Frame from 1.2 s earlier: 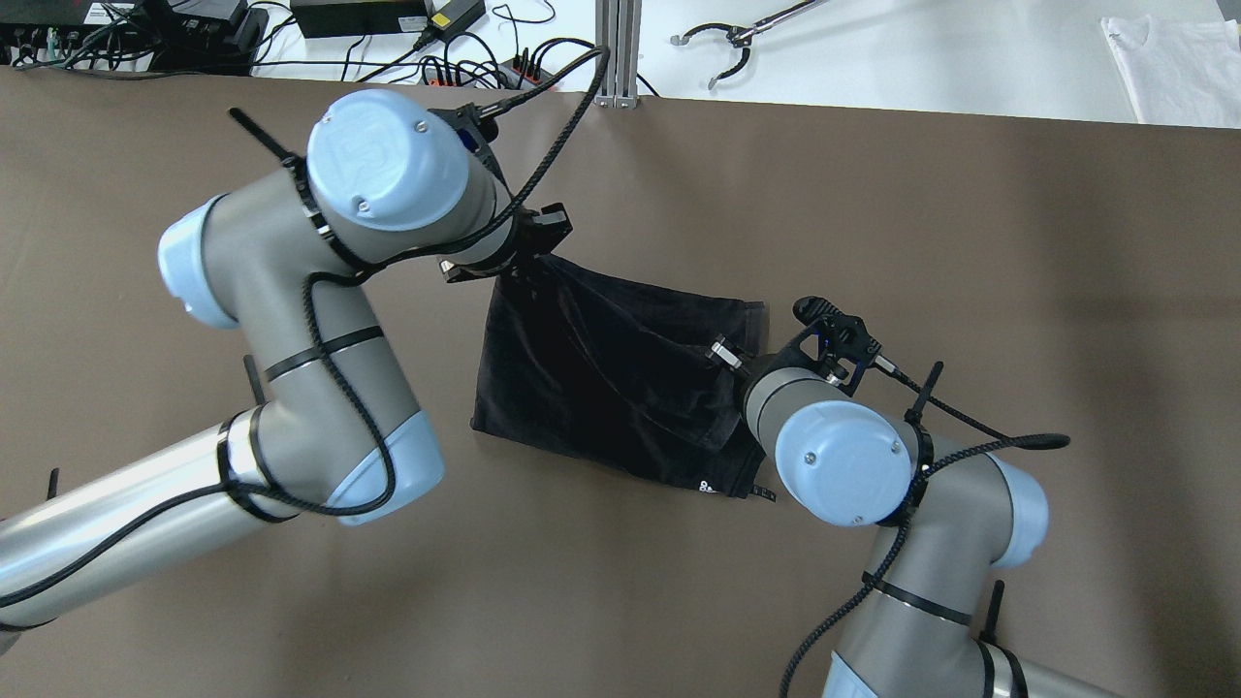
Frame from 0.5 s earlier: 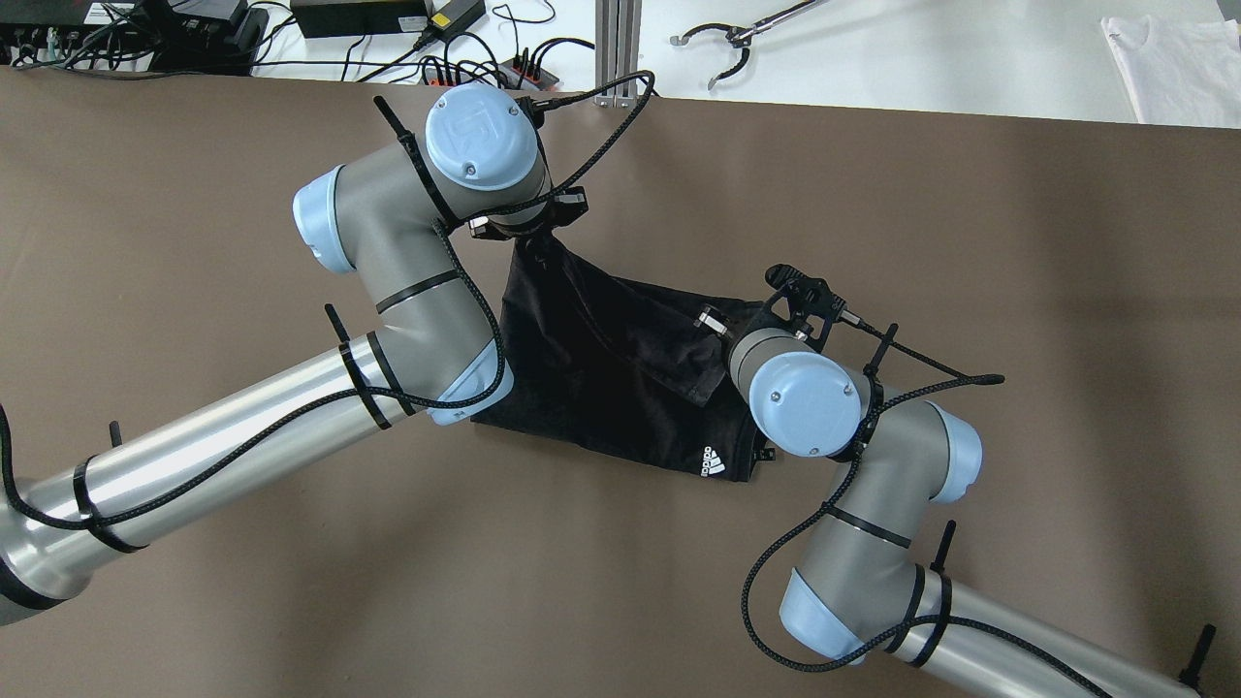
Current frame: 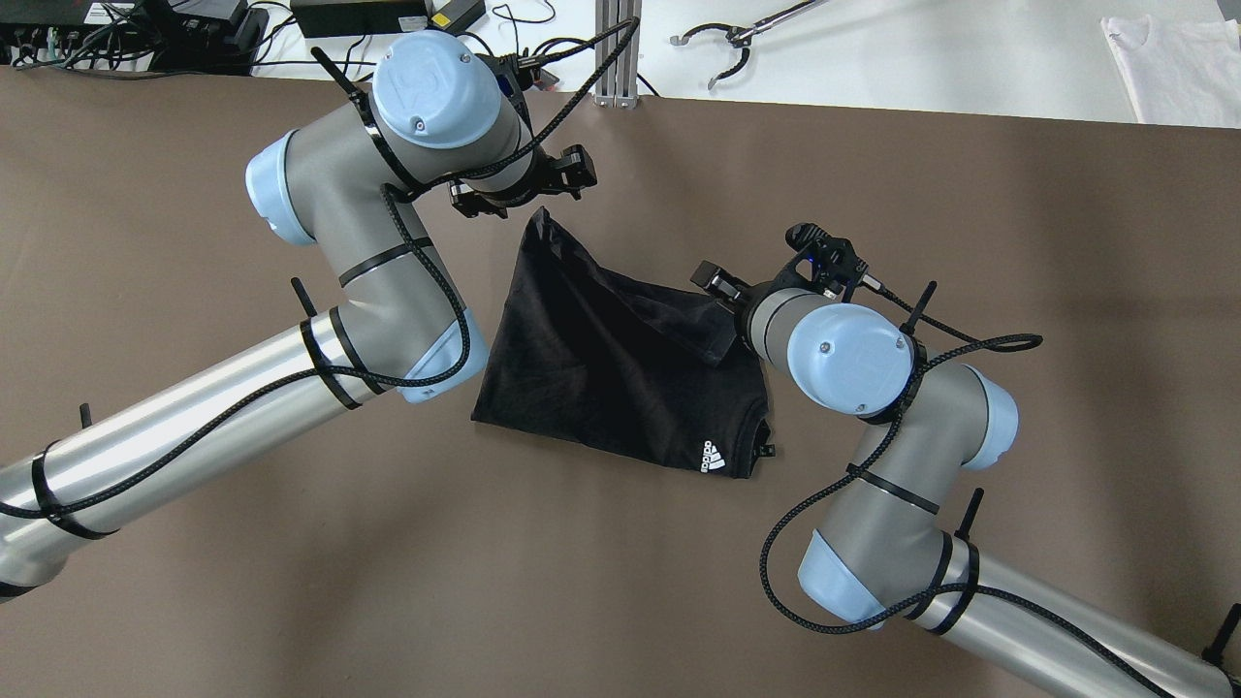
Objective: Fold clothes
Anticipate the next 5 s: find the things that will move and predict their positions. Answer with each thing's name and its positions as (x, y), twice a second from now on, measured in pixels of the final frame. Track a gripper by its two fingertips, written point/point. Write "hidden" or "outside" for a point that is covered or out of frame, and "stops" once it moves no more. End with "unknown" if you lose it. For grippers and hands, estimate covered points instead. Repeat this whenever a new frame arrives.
black shorts: (617, 359) (617, 359) (617, 359) (617, 359) (617, 359) (617, 359) (617, 359) (617, 359) (617, 359) (624, 355) (643, 344)
robot's left gripper: (509, 210)/(575, 193) (495, 209)/(566, 191) (486, 214)/(556, 196) (482, 216)/(552, 198) (477, 218)/(547, 201) (477, 220)/(546, 202) (470, 223)/(539, 206) (466, 226)/(535, 208) (462, 229)/(530, 212) stops
robot's right gripper: (710, 283)/(762, 319) (704, 293)/(748, 335) (675, 317)/(710, 361) (669, 334)/(697, 372) (698, 300)/(698, 301) (738, 259)/(738, 259) (697, 250)/(723, 271) (692, 273)/(737, 309) (690, 317)/(712, 336) (698, 327)/(699, 328) (732, 294)/(733, 295)

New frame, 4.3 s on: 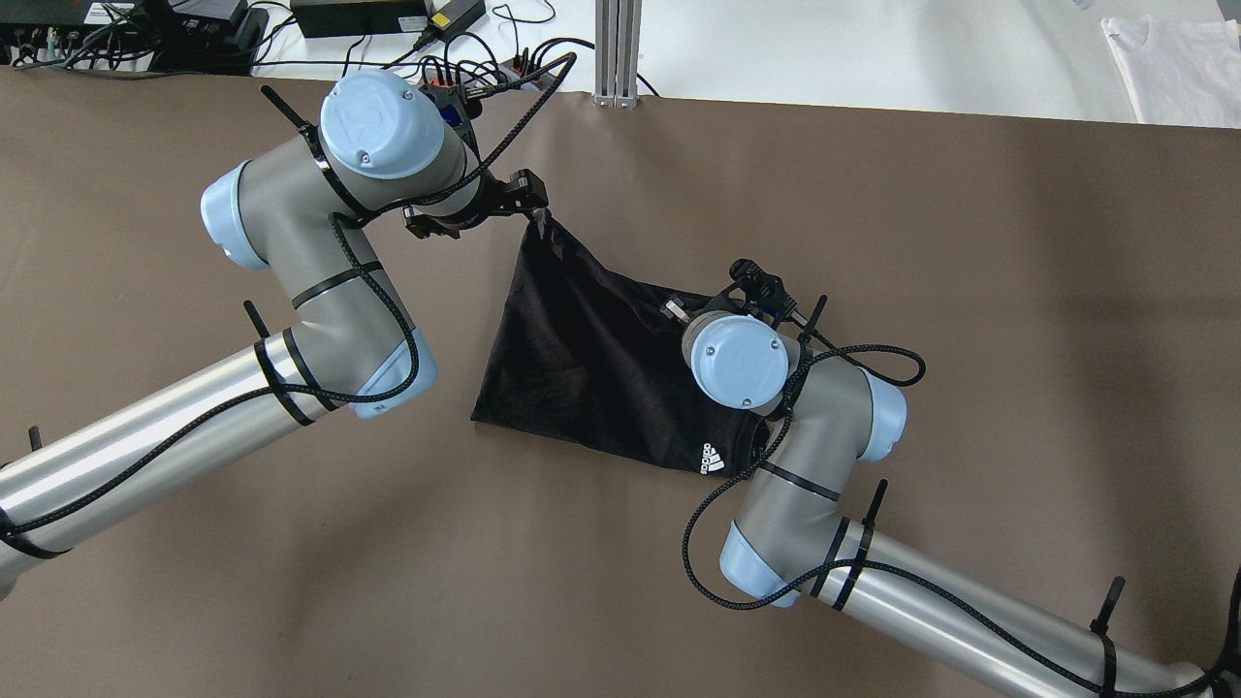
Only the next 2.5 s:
black shorts: (617, 359) (636, 348) (655, 338) (667, 332) stops
robot's left gripper: (461, 231)/(529, 213) (461, 235)/(529, 218) (462, 236)/(530, 218) (463, 226)/(532, 208) (333, 169)/(404, 159) (31, 102)/(113, 121)
robot's right gripper: (696, 331)/(697, 332) (716, 307)/(717, 308) (740, 275)/(743, 277) (736, 238)/(768, 252) (857, 231)/(925, 231) (1106, 222)/(1186, 189)

